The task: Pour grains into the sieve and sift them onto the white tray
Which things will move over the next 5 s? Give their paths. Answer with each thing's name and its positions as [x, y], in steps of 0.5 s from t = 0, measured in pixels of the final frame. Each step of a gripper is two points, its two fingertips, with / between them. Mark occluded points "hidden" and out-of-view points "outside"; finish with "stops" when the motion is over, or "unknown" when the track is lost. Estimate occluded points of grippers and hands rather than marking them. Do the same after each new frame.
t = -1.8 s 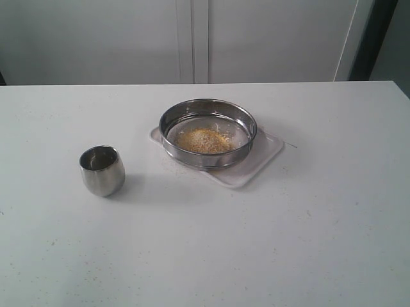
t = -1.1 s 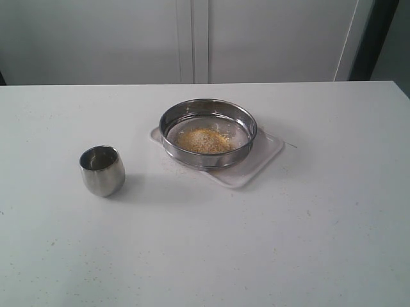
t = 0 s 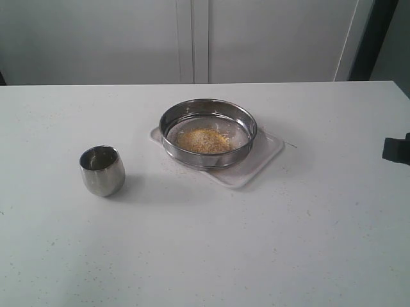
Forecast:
robot's right gripper: outside [392, 129]/[392, 129] [381, 113]/[381, 113] [299, 116]/[300, 116] [263, 111]/[266, 111] [249, 120]/[262, 121] [245, 119]/[259, 119] [246, 134]/[259, 134] [249, 143]/[255, 143] [248, 140]/[251, 141] [249, 131]/[251, 131]

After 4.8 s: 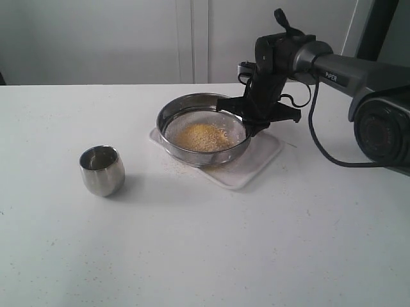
round metal sieve: [204, 130] [214, 119] [217, 118] [212, 126] [208, 124] [223, 119] [204, 108] [211, 111] [210, 106] [222, 110] [239, 114]
robot's right gripper: [247, 135]/[249, 135] [271, 122]/[273, 123] [268, 121]/[271, 122] [254, 129]/[257, 129] [259, 132]/[261, 133] [279, 133]/[282, 134] [266, 125]/[268, 126] [260, 124]/[262, 125] [258, 123]/[261, 124] [275, 126]/[277, 127] [296, 129]/[298, 130]

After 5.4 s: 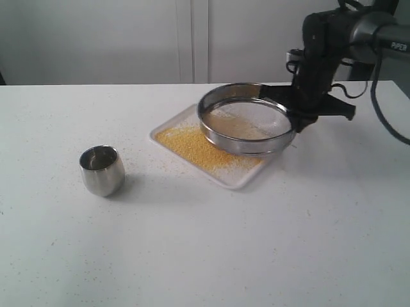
round metal sieve: [247, 119] [247, 114] [208, 113] [222, 116] [237, 119] [244, 120] [242, 120] [239, 120] [231, 120] [221, 121] [234, 126]
robot's right gripper: [291, 129]/[293, 130] [289, 127]/[291, 127] [258, 125]/[260, 126] [279, 130]/[281, 131] [254, 126]/[256, 127] [251, 129]/[253, 130] [253, 131]/[255, 132] [267, 133]/[269, 134] [270, 131]/[272, 132] [265, 137]/[267, 137] [271, 138]/[274, 139]

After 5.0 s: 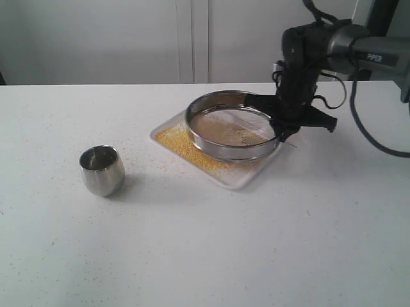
round metal sieve: [234, 126] [201, 122] [212, 123] [220, 119] [237, 117] [238, 118] [226, 123] [217, 128] [230, 133] [254, 139] [292, 171]
robot's right gripper: [271, 138]/[274, 139] [257, 135]/[259, 136] [265, 140]/[268, 141] [266, 134]/[269, 135] [282, 129]/[284, 129] [280, 130]/[282, 131] [276, 132]/[278, 133] [267, 143]/[269, 143] [277, 138]/[280, 139] [307, 139]/[310, 140] [348, 177]/[351, 178]

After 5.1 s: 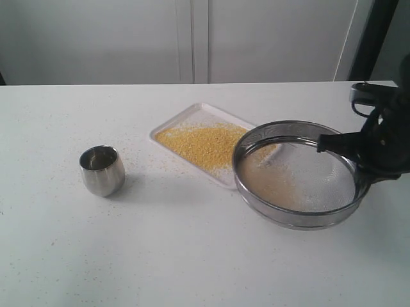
round metal sieve: [301, 175] [315, 187] [321, 199] [317, 201] stops
robot's right gripper: [356, 181]/[359, 181] [380, 195]/[383, 196] [376, 213]/[379, 214] [370, 218]/[373, 219] [355, 212]/[386, 224] [356, 204]/[388, 217] [373, 157]/[401, 167] [378, 148]/[378, 148] [404, 176]/[404, 176] outside outside

